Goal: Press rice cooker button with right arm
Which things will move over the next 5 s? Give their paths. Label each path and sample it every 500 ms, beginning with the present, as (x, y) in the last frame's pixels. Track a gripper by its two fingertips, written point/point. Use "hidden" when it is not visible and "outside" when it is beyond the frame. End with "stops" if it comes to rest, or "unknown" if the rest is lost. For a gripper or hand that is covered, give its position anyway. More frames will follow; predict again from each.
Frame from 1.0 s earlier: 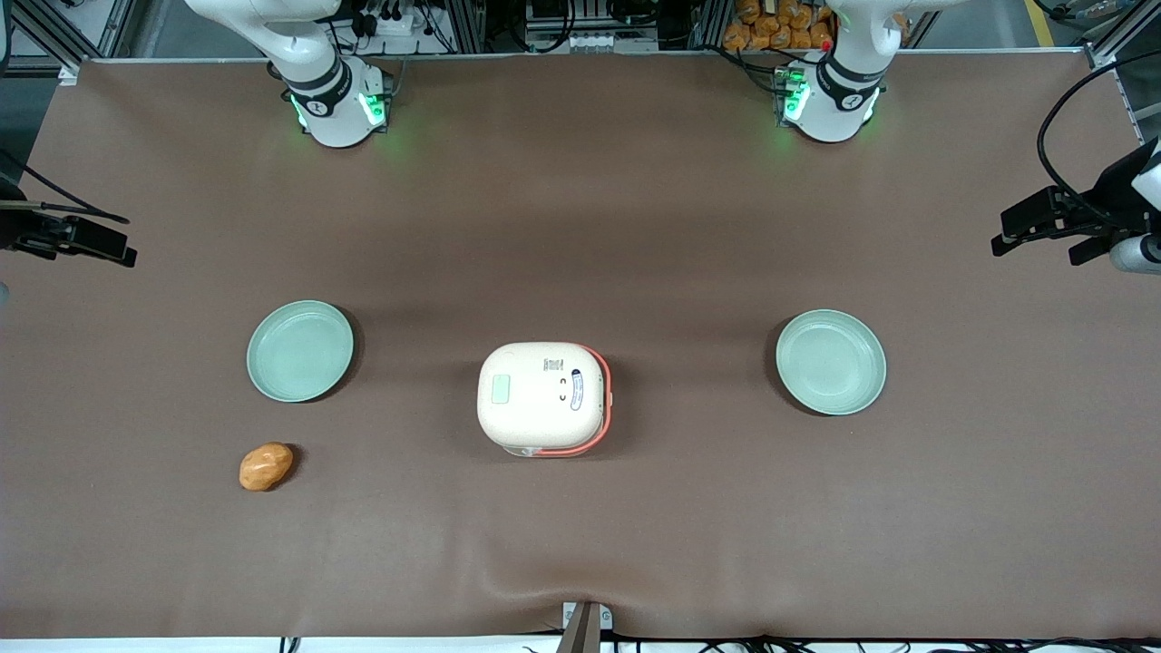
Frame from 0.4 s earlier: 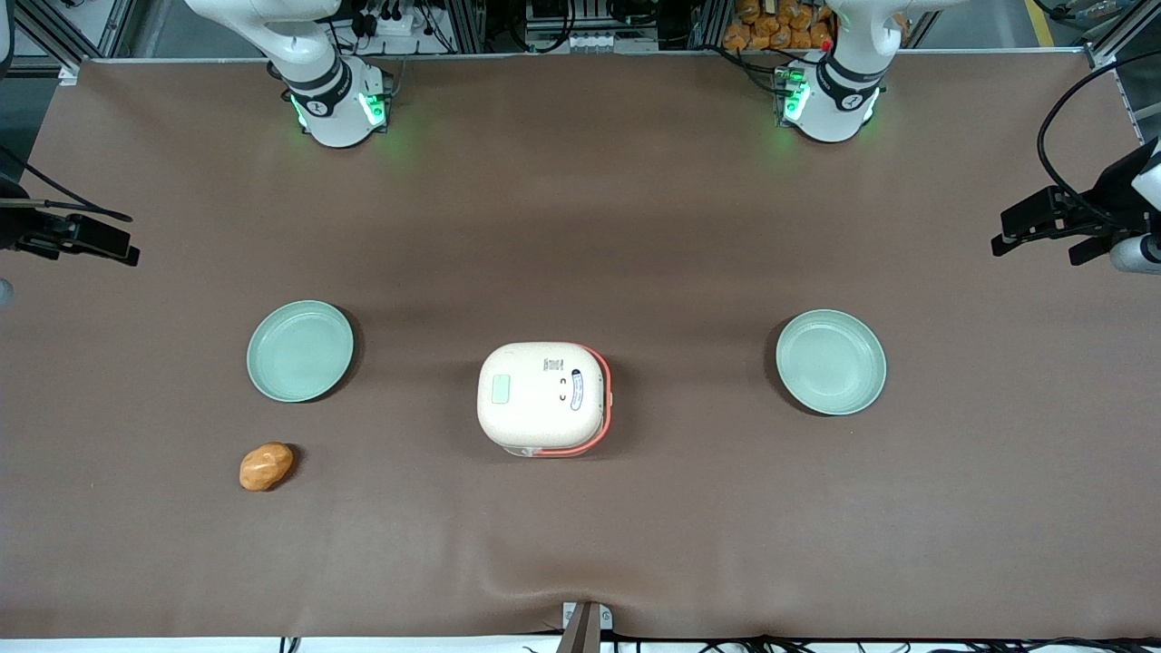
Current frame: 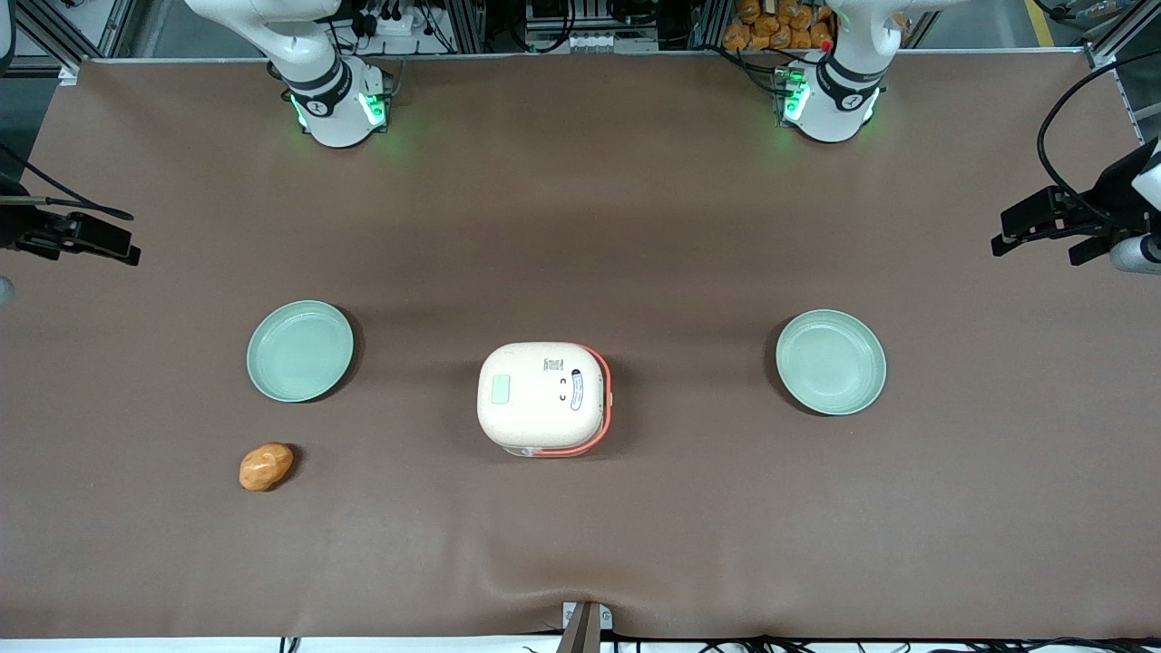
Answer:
gripper: (63, 254)/(136, 259) (94, 249)/(168, 245) (196, 270)/(270, 254) (367, 310)/(407, 304) (443, 357)/(453, 355) (478, 380)/(479, 380) (490, 392)/(491, 392) (499, 392)/(499, 392) (500, 392)/(500, 392) (500, 393)/(501, 393) (483, 399)/(517, 392)

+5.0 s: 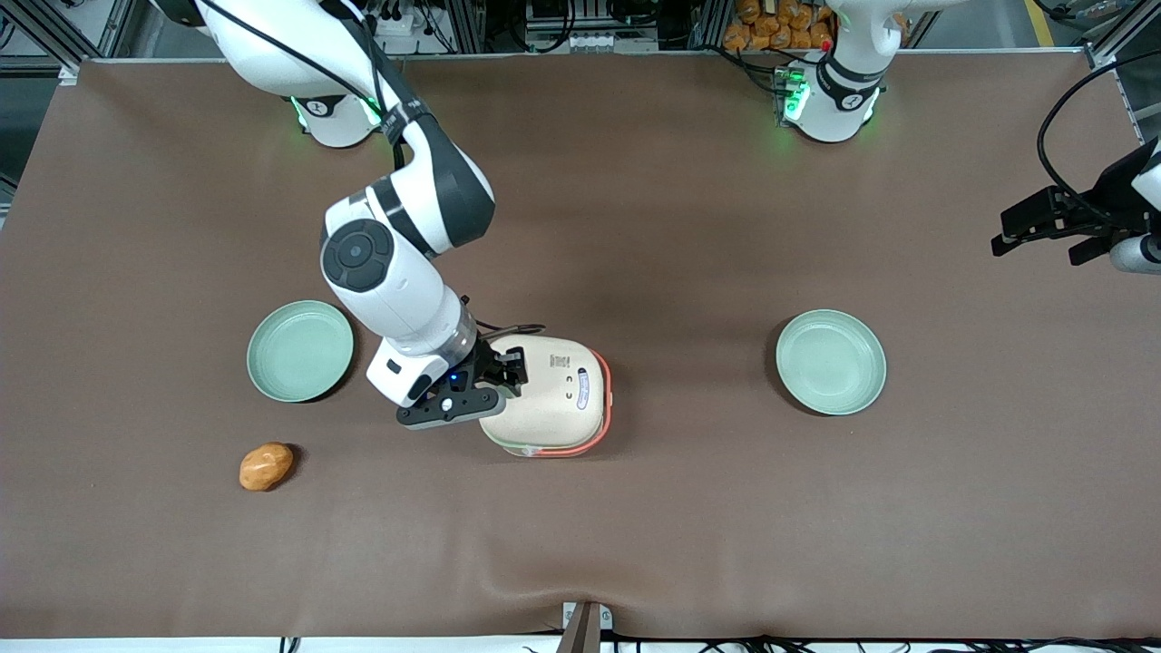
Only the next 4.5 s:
white rice cooker lid: (542, 390) (561, 384) (580, 379) (591, 375) stops
gripper: (480, 400)/(518, 392) (438, 386)/(498, 376) (338, 343)/(403, 338) (194, 287)/(259, 285) (110, 250)/(179, 255) (59, 245)/(132, 246) (51, 244)/(123, 247) stops

